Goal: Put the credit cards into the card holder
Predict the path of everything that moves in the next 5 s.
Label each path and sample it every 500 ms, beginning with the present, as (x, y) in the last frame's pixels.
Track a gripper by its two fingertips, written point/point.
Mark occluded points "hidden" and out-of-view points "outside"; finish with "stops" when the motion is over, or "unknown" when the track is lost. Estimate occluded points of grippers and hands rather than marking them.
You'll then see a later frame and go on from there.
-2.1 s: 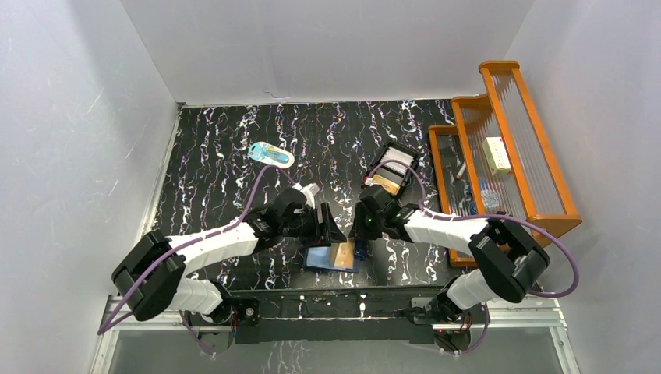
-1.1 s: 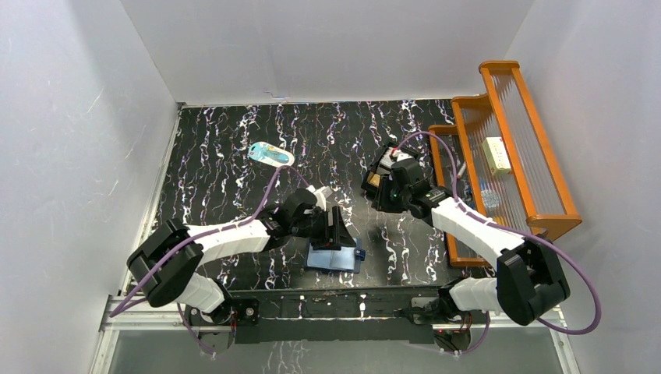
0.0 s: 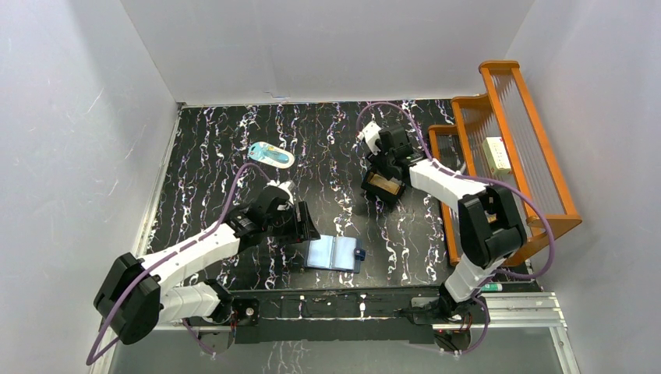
grey card with black stripe: hidden hidden hidden hidden hidden (358, 173) (342, 197) (342, 200) (338, 206) (331, 227) (328, 247)
robot's left gripper: (302, 239)/(319, 236) (300, 246)/(316, 242) (302, 246)/(318, 242) (304, 248)/(319, 244) (315, 237)/(327, 232) (323, 216)/(333, 211) (330, 202)/(336, 197) (334, 200)/(337, 198) (331, 208)/(332, 208) (324, 239)/(325, 239) (326, 247)/(327, 247)
robot's right gripper: (388, 168)/(398, 158) (392, 169)/(398, 161) (395, 165)/(398, 161) (398, 160)/(398, 160) (384, 159)/(384, 159) (358, 177)/(358, 177) (350, 195)/(350, 195) (349, 197)/(349, 197) (347, 207)/(349, 210) (356, 235)/(363, 237) (355, 243)/(361, 243)

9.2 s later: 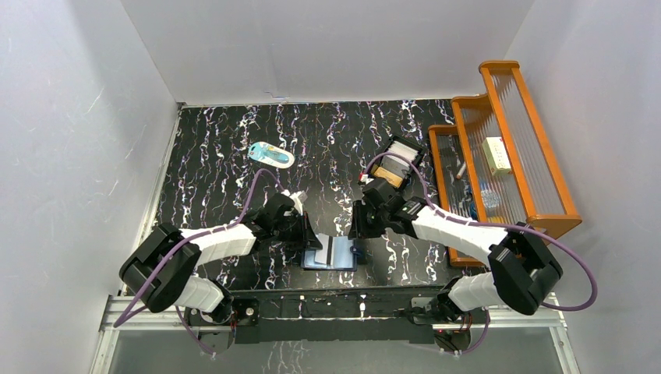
robot's left gripper: (319, 245)/(320, 245) (320, 246)/(321, 246) (319, 247)/(320, 247) (320, 247)/(321, 247) (321, 249)/(322, 248) (322, 253)/(323, 252) (326, 250)/(327, 250) (319, 251)/(330, 246) (325, 251)/(337, 246) (328, 249)/(342, 244) (319, 251)/(336, 246)
robot's right gripper: (349, 237)/(355, 236) (349, 244)/(354, 243) (349, 244)/(353, 244) (349, 244)/(353, 244) (349, 244)/(353, 244) (349, 244)/(353, 244) (351, 244)/(357, 243) (356, 244)/(361, 244) (357, 248)/(360, 248) stops

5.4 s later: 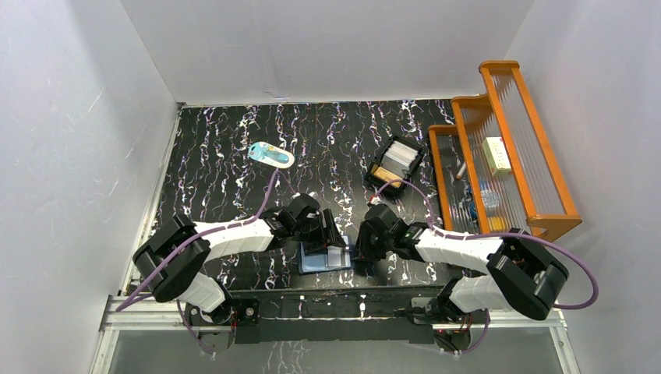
robot's left gripper: (329, 251)/(345, 244) (331, 249)/(347, 241) (319, 235)/(336, 229) (299, 232)/(318, 229) (293, 241)/(311, 238) stops
robot's right gripper: (351, 256)/(354, 257) (353, 255)/(357, 256) (359, 231)/(370, 231) (380, 176)/(394, 169) (394, 169)/(404, 157) (396, 160)/(404, 150) (396, 164)/(406, 152) (400, 164)/(407, 155) (404, 156)/(406, 154) (399, 160)/(407, 150) (399, 167)/(407, 156)

